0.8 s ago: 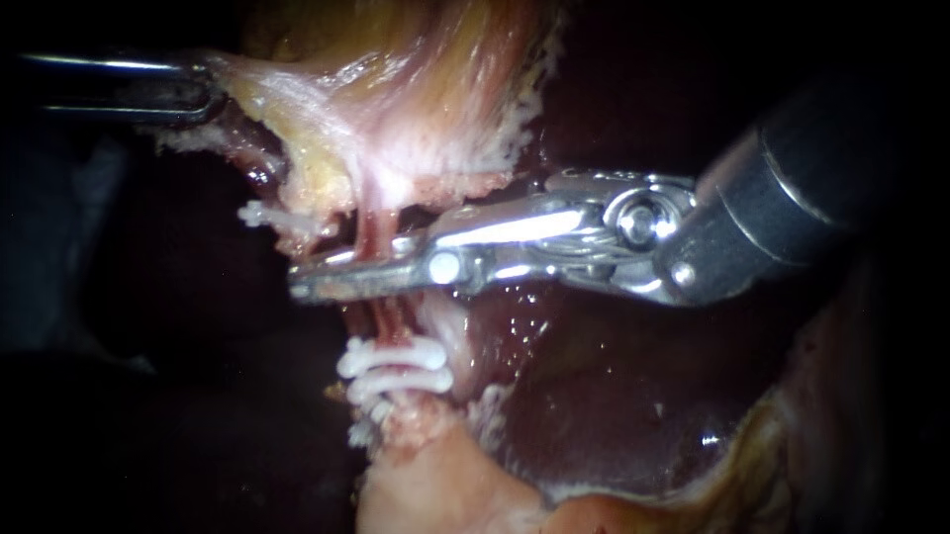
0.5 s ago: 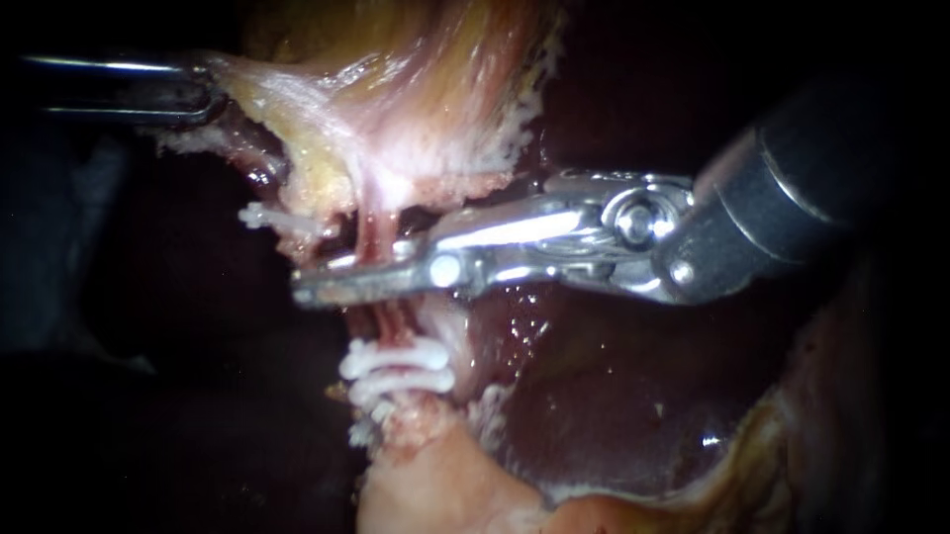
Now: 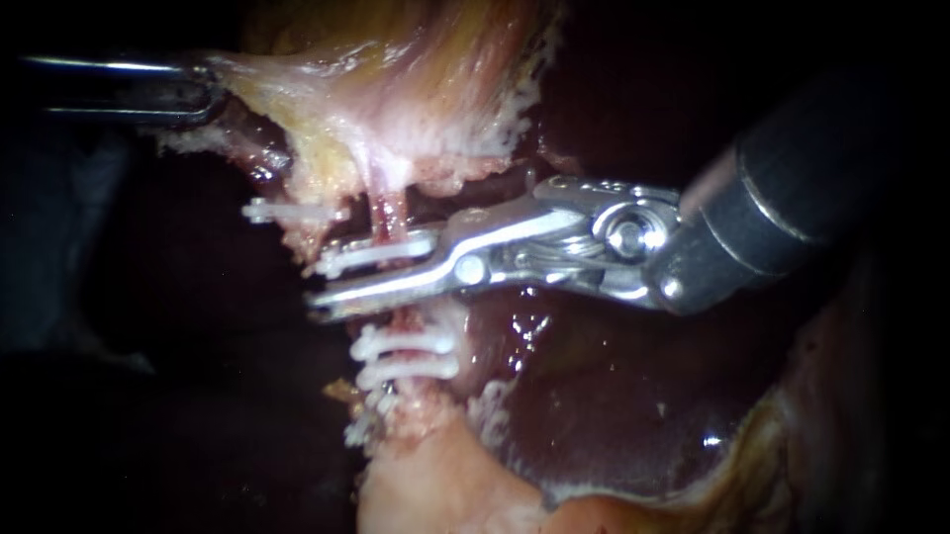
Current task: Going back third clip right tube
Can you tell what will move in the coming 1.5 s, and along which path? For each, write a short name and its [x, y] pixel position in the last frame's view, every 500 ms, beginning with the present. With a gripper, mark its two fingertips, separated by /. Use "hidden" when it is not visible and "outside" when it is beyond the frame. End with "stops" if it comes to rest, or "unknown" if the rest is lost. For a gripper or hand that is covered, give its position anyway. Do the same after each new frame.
right gripper: [324, 249]/[312, 309] [361, 221]/[349, 297] [440, 234]/[435, 318] [519, 247]/[521, 340]

